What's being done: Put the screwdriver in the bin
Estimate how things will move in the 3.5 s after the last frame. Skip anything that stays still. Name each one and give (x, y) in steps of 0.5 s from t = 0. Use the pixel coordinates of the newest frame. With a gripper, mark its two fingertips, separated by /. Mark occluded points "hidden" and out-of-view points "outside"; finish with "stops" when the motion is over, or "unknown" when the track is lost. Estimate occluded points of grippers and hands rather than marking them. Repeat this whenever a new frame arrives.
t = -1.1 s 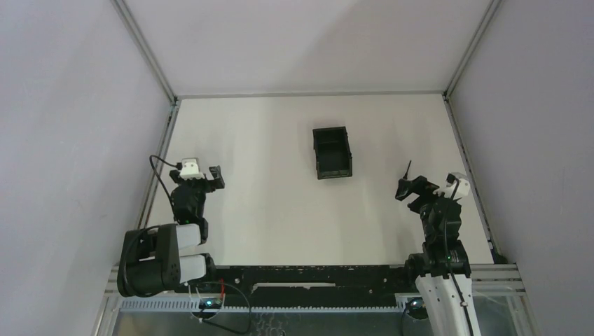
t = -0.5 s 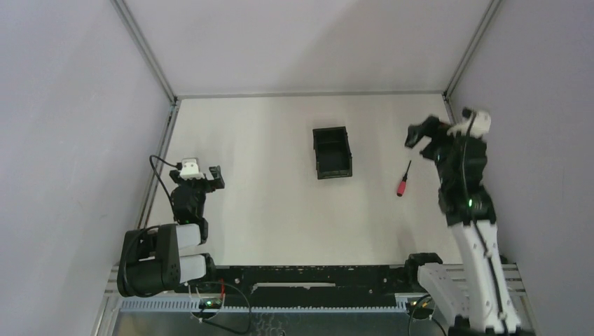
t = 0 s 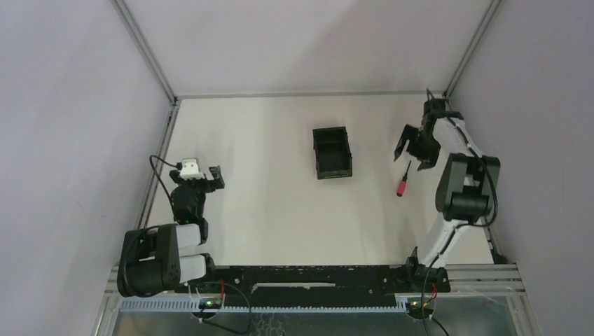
red-handled screwdriver: (404, 181) (406, 182) (416, 152) (370, 138) (337, 144) (334, 157) stops
right gripper: (394, 160)/(419, 170) (402, 176)/(412, 180) (412, 152)/(420, 153) (367, 138)/(374, 137) (334, 146)/(341, 143) (331, 158)/(337, 155) (331, 151)/(343, 147) (353, 165)/(368, 164)

